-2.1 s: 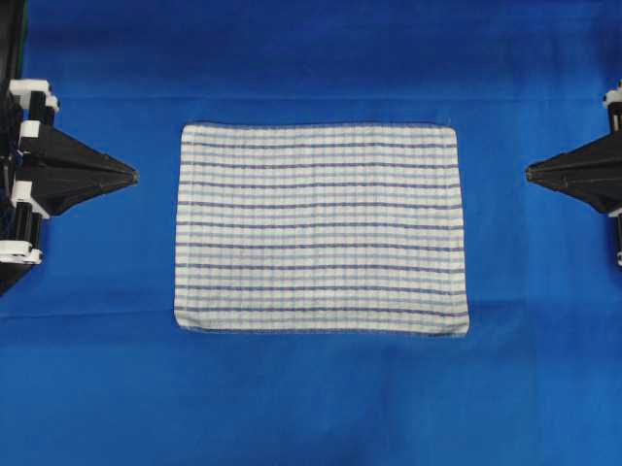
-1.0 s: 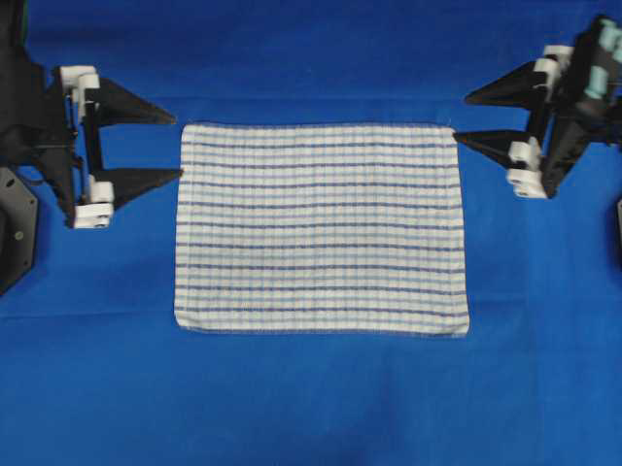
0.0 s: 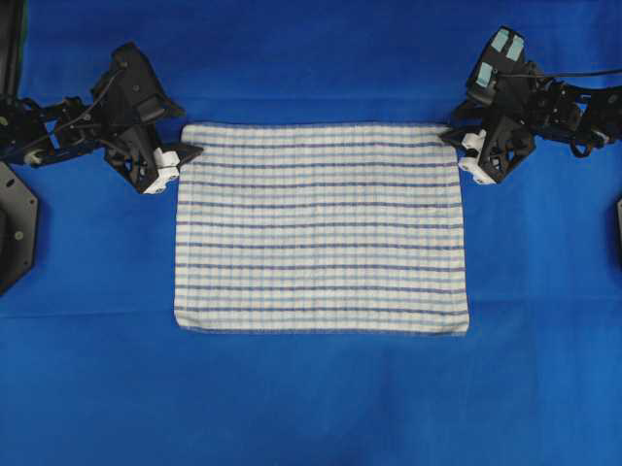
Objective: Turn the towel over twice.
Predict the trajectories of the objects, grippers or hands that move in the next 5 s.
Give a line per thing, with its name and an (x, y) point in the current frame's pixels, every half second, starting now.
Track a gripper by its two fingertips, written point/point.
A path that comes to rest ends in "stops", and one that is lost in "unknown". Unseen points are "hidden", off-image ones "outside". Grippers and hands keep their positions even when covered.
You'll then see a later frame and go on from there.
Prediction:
blue-striped white towel: (320, 229) (320, 223) (321, 189) (329, 86) (334, 22) (329, 78) (324, 137) (321, 175) (321, 200) (322, 207) (324, 212)
robot's left gripper: (186, 105)/(206, 149) (188, 127)/(191, 132) (204, 82)/(207, 87) outside outside (170, 17)/(173, 25) (186, 165)/(187, 172) (180, 251)/(178, 258) (185, 284)/(183, 290) (188, 285)/(186, 291) (202, 265)/(189, 314)
robot's right gripper: (440, 147)/(461, 107) (446, 136)/(455, 120) (449, 95)/(459, 78) outside outside (504, 88)/(512, 63) (486, 221)/(490, 199) (469, 296)/(471, 275) (470, 319)/(471, 298) (469, 319)/(471, 298) (459, 339)/(463, 279)

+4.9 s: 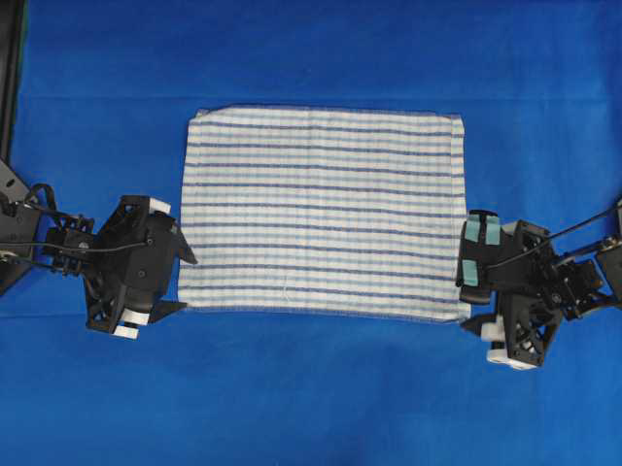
blue-striped white towel: (324, 212) (324, 212) (324, 212) (324, 212) (324, 212) (324, 212) (324, 210) (328, 178) (336, 119) (344, 57) (347, 27)
robot's left gripper: (201, 266)/(188, 314) (208, 239)/(195, 291) (155, 148)/(152, 207) (165, 107)/(171, 161) (190, 94)/(204, 138) (203, 85)/(218, 123) (205, 105)/(208, 110) (209, 76)/(211, 82) outside outside outside
robot's right gripper: (463, 338)/(467, 282) (445, 295)/(445, 230) (472, 203)/(479, 132) (462, 152)/(481, 89) (446, 136)/(471, 88) (442, 142)/(467, 100) (447, 129)/(457, 112) (457, 109)/(468, 93) (484, 9)/outside outside outside

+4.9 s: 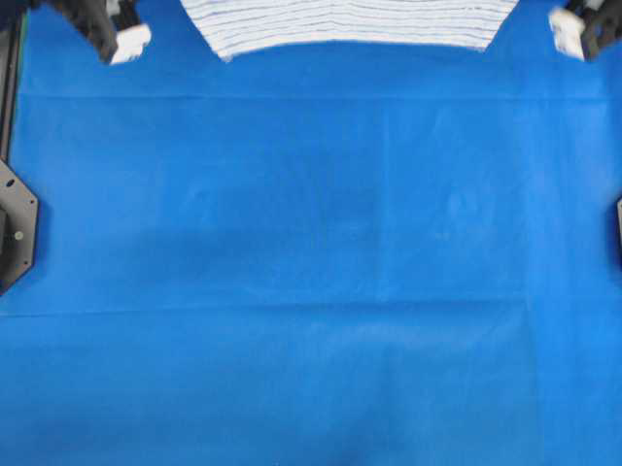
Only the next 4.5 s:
blue-striped white towel: (350, 8) (338, 97) (330, 153) (327, 180) (327, 192) (328, 203) stops
robot's left gripper: outside (191, 121)/(191, 129) (182, 230)/(181, 237) (192, 274)/(190, 281) (201, 283)/(199, 290) (208, 264)/(197, 310) (223, 234)/(212, 288) (200, 140)/(198, 201) (179, 119)/(180, 182) (103, 100)/(107, 164)
robot's right gripper: outside (496, 117)/(508, 94) (469, 227)/(478, 206) (463, 274)/(471, 253) (462, 284)/(470, 263) (455, 302)/(475, 246) (445, 267)/(462, 205) (488, 184)/(507, 112) (501, 175)/(520, 104) (569, 130)/(593, 68)

